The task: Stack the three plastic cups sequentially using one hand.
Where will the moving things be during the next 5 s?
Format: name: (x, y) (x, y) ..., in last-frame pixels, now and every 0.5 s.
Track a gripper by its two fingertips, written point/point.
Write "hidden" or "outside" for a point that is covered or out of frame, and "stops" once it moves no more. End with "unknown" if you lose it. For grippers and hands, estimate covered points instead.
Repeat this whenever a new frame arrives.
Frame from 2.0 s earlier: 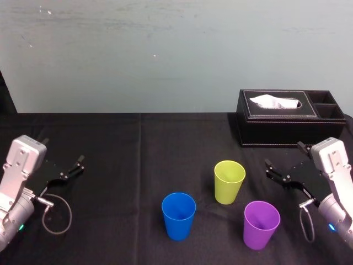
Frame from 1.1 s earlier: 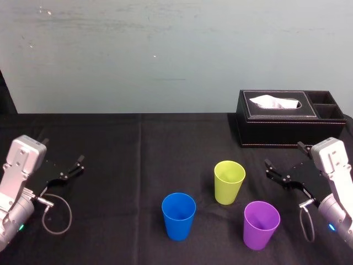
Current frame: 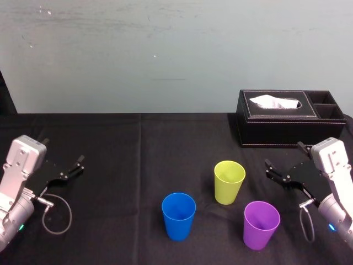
robot's right gripper: (267, 160)/(298, 144) (272, 153)/(304, 138) (292, 179)/(324, 165) (294, 235)/(324, 218) (273, 254)/(302, 233) (259, 251)/(288, 231) (254, 244)/(284, 226) (249, 238)/(279, 222) (245, 233)/(275, 218) (241, 230)/(271, 215) (241, 230)/(271, 215)

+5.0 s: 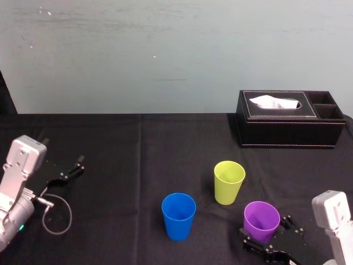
purple plastic cup: (261, 225) (260, 225) (259, 216) (252, 185) (243, 157) (237, 146) (234, 150) (232, 153) (232, 157) (231, 163) (229, 174)
robot's right gripper: (241, 230)/(271, 215) (245, 228)/(267, 217) (245, 222)/(266, 211) (237, 183)/(258, 171) (228, 152)/(249, 141) (223, 146)/(244, 137) (220, 151)/(240, 142) (218, 155)/(239, 146) (219, 159)/(239, 150) (218, 165)/(238, 156) (217, 165)/(239, 155)

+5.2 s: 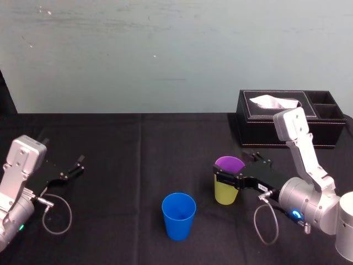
robot's right gripper: (215, 166)/(241, 154) (215, 166)/(242, 154) (218, 155)/(247, 142) (222, 202)/(249, 181) (207, 236)/(231, 211) (196, 240)/(220, 214) (182, 238)/(206, 212) (176, 236)/(199, 211) (171, 236)/(195, 211) (167, 233)/(191, 209) (165, 233)/(189, 210)

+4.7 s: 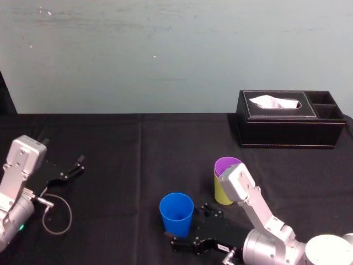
blue plastic cup: (176, 215) (178, 215) (178, 215) (178, 215) (179, 215) (183, 198) (192, 178) (217, 157) (230, 153) (234, 154) (234, 156)
robot's right gripper: (166, 233)/(190, 209) (166, 232)/(190, 209) (167, 229)/(191, 208) (164, 227)/(188, 206) (165, 226)/(186, 208) (167, 221)/(185, 207) (179, 187)/(196, 171) (205, 165)/(223, 151) (219, 160)/(237, 147) (222, 160)/(240, 148) (222, 164)/(240, 153)

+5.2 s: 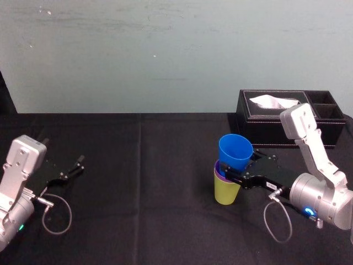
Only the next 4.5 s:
blue plastic cup: (234, 157) (233, 164) (230, 175) stops
robot's right gripper: (222, 164)/(241, 153) (220, 166)/(243, 151) (220, 164)/(246, 148) (253, 140)/(285, 131) (277, 158)/(311, 156) (279, 163)/(312, 162) stops

